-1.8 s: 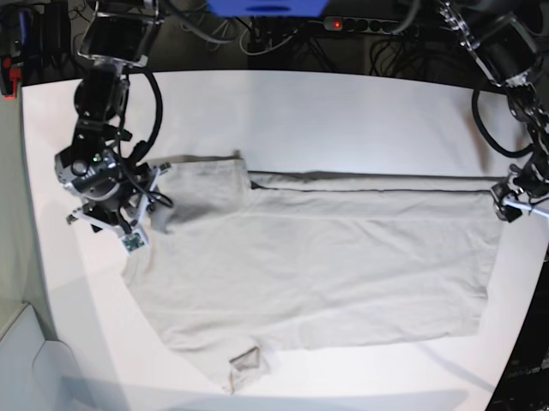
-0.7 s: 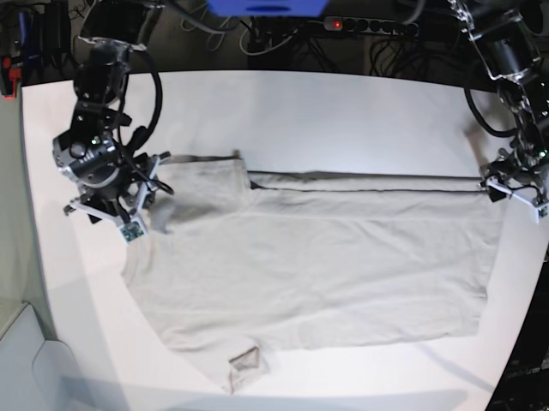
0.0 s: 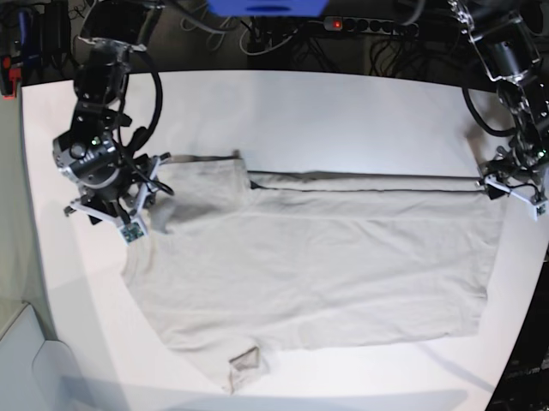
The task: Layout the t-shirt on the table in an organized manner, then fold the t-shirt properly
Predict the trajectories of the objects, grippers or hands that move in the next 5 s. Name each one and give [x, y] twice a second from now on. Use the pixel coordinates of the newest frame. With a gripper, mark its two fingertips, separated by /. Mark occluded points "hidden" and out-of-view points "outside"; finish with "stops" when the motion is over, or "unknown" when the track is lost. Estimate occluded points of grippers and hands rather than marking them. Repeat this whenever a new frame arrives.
light grey t-shirt: [305, 263] [310, 261] [313, 260] [313, 260] [313, 260] [313, 260] [313, 260] [299, 251] [276, 247] [266, 250] [266, 243]
robot's left gripper: [515, 182]/[488, 193] [508, 185]/[494, 191] [501, 188]/[500, 189] [501, 188]/[500, 188] [501, 188]/[500, 188] [501, 188]/[500, 188] [501, 188]/[500, 188] [489, 185]/[488, 185] [495, 183]/[495, 183] [483, 215]/[482, 215] [497, 194]/[496, 194]
robot's right gripper: [151, 202]/[126, 215] [151, 202]/[126, 215] [151, 202]/[126, 214] [162, 171]/[139, 183] [142, 175]/[118, 185] [141, 170]/[118, 180] [137, 172]/[136, 172] [111, 193]/[110, 193] [52, 178]/[51, 179] [68, 222]/[67, 223] [52, 188]/[51, 189]

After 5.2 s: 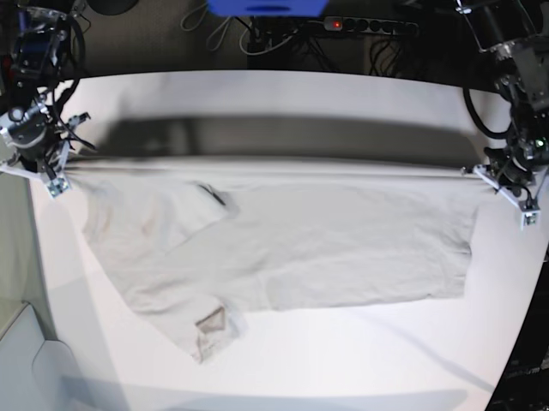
light grey t-shirt: [265, 237] [261, 209] [261, 195] [260, 190] [256, 187] stops
robot's left gripper: [498, 183]/[497, 183] [493, 158]/[492, 158] [485, 130]/[484, 130] [482, 120]/[479, 120] [490, 114]/[471, 115] [531, 140]/[513, 145] [542, 238]/[526, 249] [511, 249]/[494, 257] [527, 246]/[510, 253] [526, 243]/[509, 250] [521, 247]/[505, 255]
robot's right gripper: [53, 166]/[52, 167] [69, 106]/[68, 106] [76, 91]/[75, 91] [75, 92]/[74, 92] [65, 85]/[41, 95] [24, 116]/outside [31, 239]/[6, 239] [140, 313]/[119, 316] [112, 295]/[91, 295] [115, 265]/[95, 266] [110, 263]/[108, 263]

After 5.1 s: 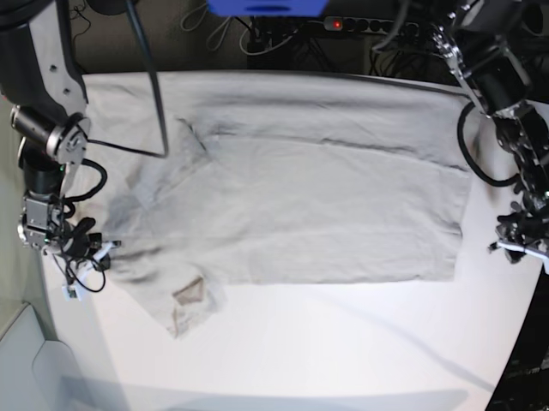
light grey t-shirt: [256, 187] [256, 187] [256, 187] [256, 187] [256, 187] [259, 188] [263, 184] [266, 172] [268, 159] [268, 151] [267, 147]
robot's left gripper: [526, 251]/[510, 260] [508, 271]/[492, 282] [480, 268]/[447, 278] [460, 270]/[436, 273] [445, 265]/[442, 265] [448, 300]/[447, 300] [469, 274]/[467, 275] [485, 250]/[484, 250] [483, 230]/[481, 230] [491, 197]/[490, 198] [484, 181]/[483, 182]
robot's right gripper: [111, 263]/[110, 263] [112, 263]/[110, 263] [113, 263]/[111, 263] [114, 264]/[112, 264] [114, 263]/[112, 264] [108, 273]/[106, 274] [81, 263]/[79, 263] [72, 248]/[70, 248] [69, 203]/[68, 203] [73, 172]/[72, 173] [84, 152]/[83, 152]

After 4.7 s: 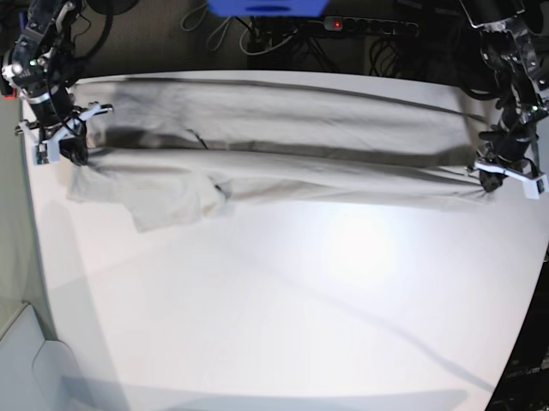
robot's left gripper: [488, 189]/[487, 190] [481, 178]/[480, 179] [480, 182]/[479, 182] [481, 186]/[480, 186] [480, 183]/[479, 184] [481, 161]/[462, 171] stops
robot's right gripper: [85, 163]/[83, 163] [85, 145]/[83, 145] [72, 139]/[71, 139] [94, 111]/[93, 111] [103, 106]/[102, 106] [73, 149]/[72, 149] [125, 198]/[94, 210] [143, 207]/[114, 215] [146, 212]/[136, 215] [124, 208]/[123, 209] [92, 176]/[91, 176]

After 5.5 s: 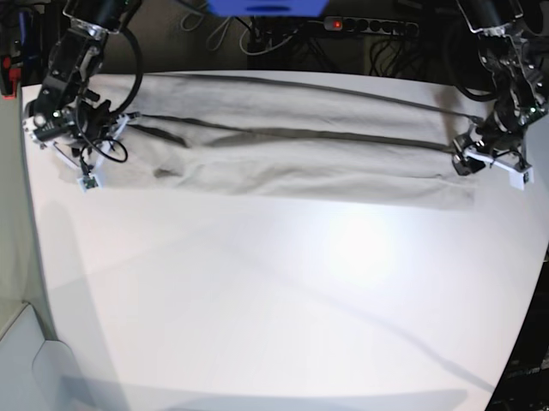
light grey t-shirt: [263, 139] [264, 139] [265, 139] [265, 142] [262, 150] [241, 146] [224, 143] [217, 142] [214, 141] [216, 141] [224, 141]
robot's left gripper: [482, 161]/[458, 173] [483, 171]/[449, 182] [501, 161]/[466, 170] [466, 178]/[461, 178] [471, 211]/[467, 211] [319, 197]/[315, 198] [261, 185]/[257, 186] [246, 182]/[234, 186] [239, 196]/[213, 203] [356, 175]/[345, 182] [357, 174]/[356, 175]
robot's right gripper: [114, 141]/[109, 143] [128, 140]/[108, 146] [126, 140]/[106, 146] [126, 141]/[106, 147] [125, 147]/[105, 153] [126, 147]/[106, 154] [126, 147]/[106, 153] [126, 147]/[106, 153] [126, 147]/[106, 153] [98, 157]/[76, 162] [95, 144]/[73, 145]

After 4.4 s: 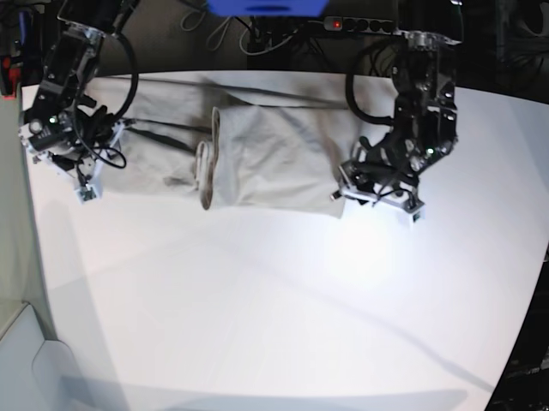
light grey t-shirt: [214, 141] [222, 141] [229, 141] [230, 141] [230, 141] [231, 139] [232, 139] [232, 145] [233, 149] [235, 147] [246, 147]
robot's left gripper: [356, 186]/[343, 193] [350, 182]/[349, 183] [374, 163]/[372, 163] [375, 159]/[373, 160] [374, 158]/[373, 159] [374, 154]/[373, 155] [374, 155]/[373, 155] [374, 172]/[373, 173] [373, 163]/[372, 163] [381, 155]/[363, 167] [427, 161]/[416, 172]
robot's right gripper: [114, 152]/[93, 158] [89, 150]/[67, 152] [122, 138]/[102, 138] [100, 149]/[80, 150] [110, 143]/[91, 143] [115, 146]/[95, 146] [122, 147]/[117, 147] [108, 159]/[105, 159] [111, 171]/[108, 171] [110, 171]/[107, 171] [137, 176]/[134, 176]

